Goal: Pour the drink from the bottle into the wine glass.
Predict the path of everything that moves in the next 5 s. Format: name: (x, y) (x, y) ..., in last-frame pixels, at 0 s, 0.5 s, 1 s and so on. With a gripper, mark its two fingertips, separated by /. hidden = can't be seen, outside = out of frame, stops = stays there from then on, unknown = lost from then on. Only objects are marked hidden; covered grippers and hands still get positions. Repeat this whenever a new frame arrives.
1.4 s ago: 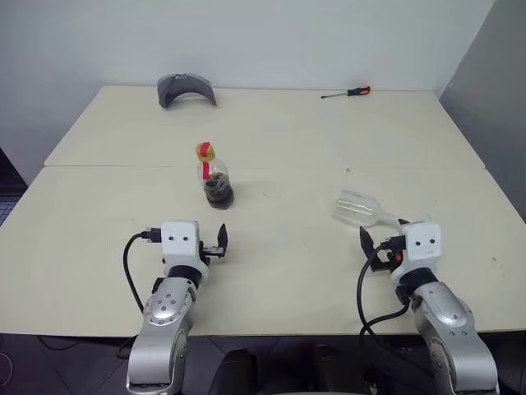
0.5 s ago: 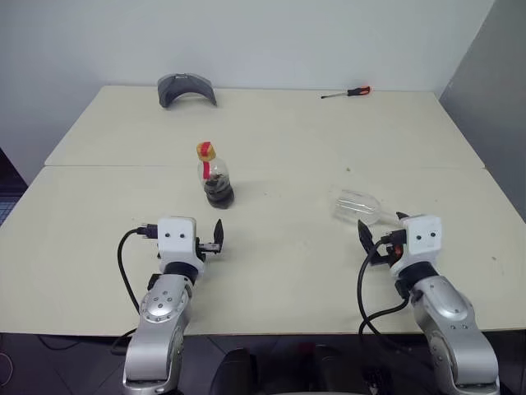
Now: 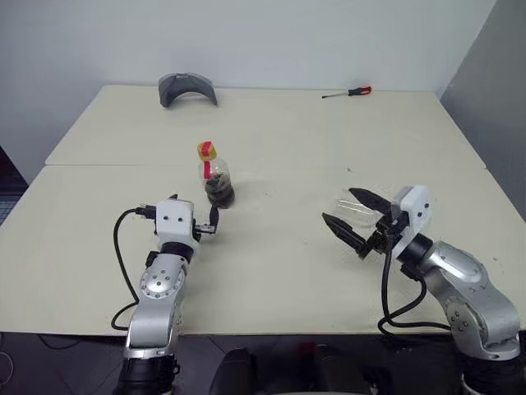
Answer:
plastic bottle of dark drink: (215, 179) (215, 179) (215, 179) (216, 178) (230, 172) (244, 167) (263, 172) (268, 177) (272, 180) (275, 184) (280, 203)
yellow bottle cap with red tape: (205, 151) (205, 151) (205, 151) (207, 149) (222, 142) (237, 136) (262, 141) (270, 145) (273, 148) (275, 152) (280, 166)
left gripper: (175, 194)/(215, 205) (184, 186)/(222, 194) (193, 178)/(230, 183) (201, 165)/(238, 166) (223, 162)/(250, 165) (245, 158)/(262, 163) (274, 164)/(282, 174) (280, 170)/(288, 179) (284, 174)/(292, 183) (289, 178)/(297, 188) (299, 199)/(305, 212)
right gripper: (322, 213)/(348, 189) (316, 214)/(341, 190) (309, 215)/(333, 190) (304, 216)/(326, 190) (295, 187)/(319, 162) (286, 158)/(313, 134) (268, 145)/(295, 121) (255, 151)/(280, 128) (254, 152)/(274, 133) (263, 150)/(272, 137) (276, 168)/(278, 149)

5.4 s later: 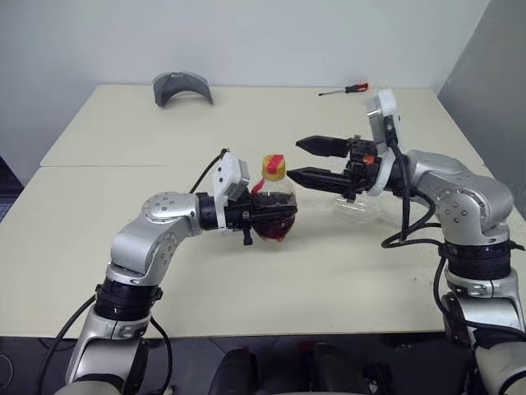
plastic bottle of dark drink: (274, 202) (268, 190) (272, 190) (274, 198) (275, 205) (275, 200) (275, 184) (275, 180) (275, 186) (277, 188) (281, 185)
yellow bottle cap with red tape: (274, 166) (266, 157) (272, 156) (273, 164) (274, 171) (273, 164) (271, 149) (271, 146) (272, 152) (274, 153) (277, 149)
left gripper: (292, 197)/(298, 209) (283, 184)/(289, 196) (288, 185)/(294, 196) (291, 194)/(297, 206) (295, 203)/(300, 216) (294, 197)/(300, 209) (291, 179)/(298, 190) (290, 176)/(297, 187) (290, 182)/(297, 194) (294, 185)/(301, 197) (297, 183)/(304, 194)
right gripper: (286, 173)/(295, 143) (269, 160)/(288, 129) (256, 166)/(275, 133) (260, 171)/(270, 144) (264, 176)/(265, 155) (266, 171)/(267, 148) (268, 162)/(282, 128) (270, 158)/(287, 118) (273, 158)/(288, 116) (284, 160)/(296, 122) (264, 155)/(276, 115)

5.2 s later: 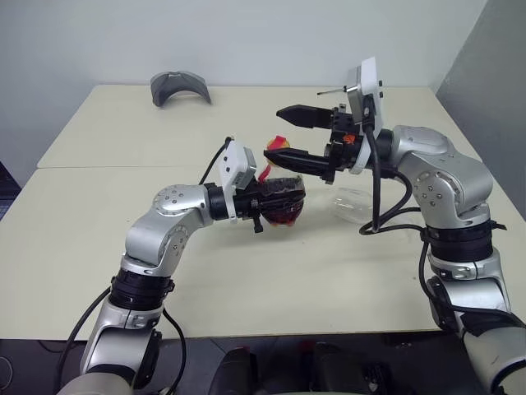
right gripper: (263, 152)/(275, 114) (297, 160)/(307, 124) (275, 158)/(285, 119) (271, 150)/(282, 112) (292, 153)/(303, 115) (288, 158)/(299, 120) (265, 151)/(276, 113) (268, 156)/(279, 117) (288, 156)/(298, 118) (277, 158)/(287, 122) (266, 150)/(273, 122)

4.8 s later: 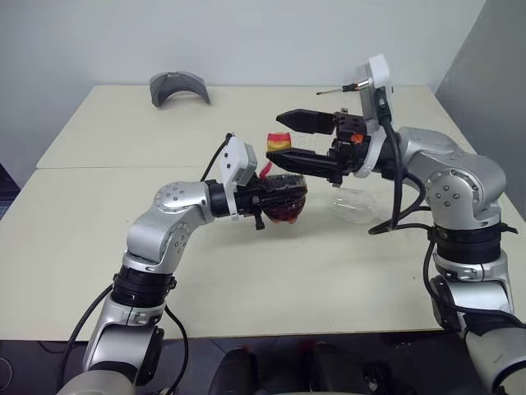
plastic bottle of dark drink: (284, 181) (282, 181) (280, 191) (279, 196) (278, 196) (283, 200) (285, 205) (277, 206) (271, 206) (276, 208) (271, 202)
yellow bottle cap with red tape: (279, 144) (279, 143) (280, 153) (278, 158) (274, 158) (279, 164) (285, 156) (315, 166) (354, 201) (372, 234) (376, 247)
left gripper: (300, 179)/(307, 190) (299, 179)/(307, 190) (298, 189)/(304, 200) (297, 194)/(304, 205) (296, 193)/(303, 205) (301, 198)/(307, 210) (303, 202)/(309, 214) (295, 201)/(301, 213) (288, 202)/(296, 213) (293, 203)/(301, 215) (287, 197)/(295, 208)
right gripper: (265, 154)/(275, 118) (267, 144)/(270, 128) (269, 155)/(270, 139) (267, 160)/(268, 143) (264, 162)/(261, 143) (270, 171)/(265, 150) (275, 164)/(273, 142) (303, 171)/(307, 153) (342, 200)/(351, 189) (361, 230)/(374, 224) (356, 242)/(379, 234)

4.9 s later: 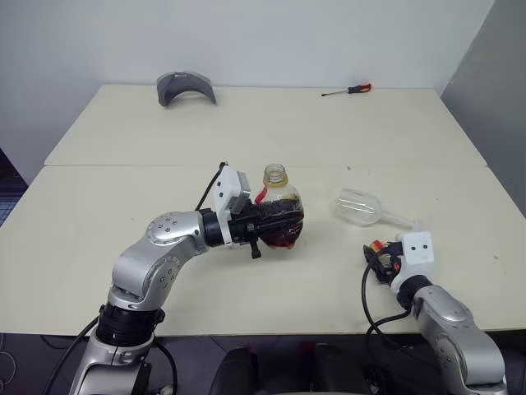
plastic bottle of dark drink: (279, 208) (240, 179) (207, 163) (184, 168) (174, 171) stops
left gripper: (297, 203)/(304, 215) (246, 171)/(259, 180) (205, 154)/(222, 160) (176, 158)/(196, 163) (161, 166)/(186, 169) (153, 180)/(188, 183) (146, 195)/(190, 197) (239, 215)/(264, 241) (284, 210)/(298, 246) (291, 222)/(302, 261) (293, 218)/(304, 256)
right gripper: (364, 245)/(387, 241) (321, 229)/(344, 207) (288, 211)/(311, 179) (270, 193)/(293, 161) (264, 186)/(287, 154) (269, 188)/(292, 157) (275, 190)/(298, 160) (341, 210)/(367, 181) (378, 227)/(401, 196) (381, 224)/(400, 192) (384, 220)/(393, 203)

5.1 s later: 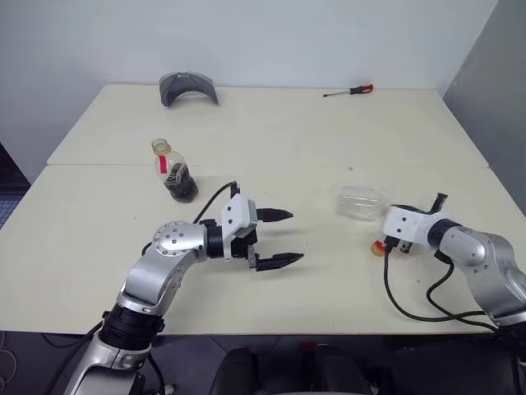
clear wine glass: (379, 207) (379, 199) (378, 193) (378, 193) (374, 189) (311, 146) (282, 156) (281, 164) (293, 168) (285, 167) (270, 168)
left gripper: (293, 216)/(304, 254) (292, 212)/(304, 250) (290, 207)/(302, 245) (286, 202)/(300, 239) (285, 202)/(299, 238) (261, 225)/(279, 255) (217, 236)/(246, 254) (201, 240)/(233, 252) (199, 241)/(231, 254) (198, 236)/(230, 249) (200, 227)/(232, 239)
right gripper: (385, 219)/(392, 206) (385, 212)/(394, 190) (384, 206)/(395, 177) (387, 203)/(397, 174) (389, 194)/(394, 178) (322, 161)/(328, 155) (281, 179)/(290, 175) (275, 190)/(287, 187) (282, 194)/(296, 190) (274, 192)/(287, 188) (261, 192)/(274, 188)

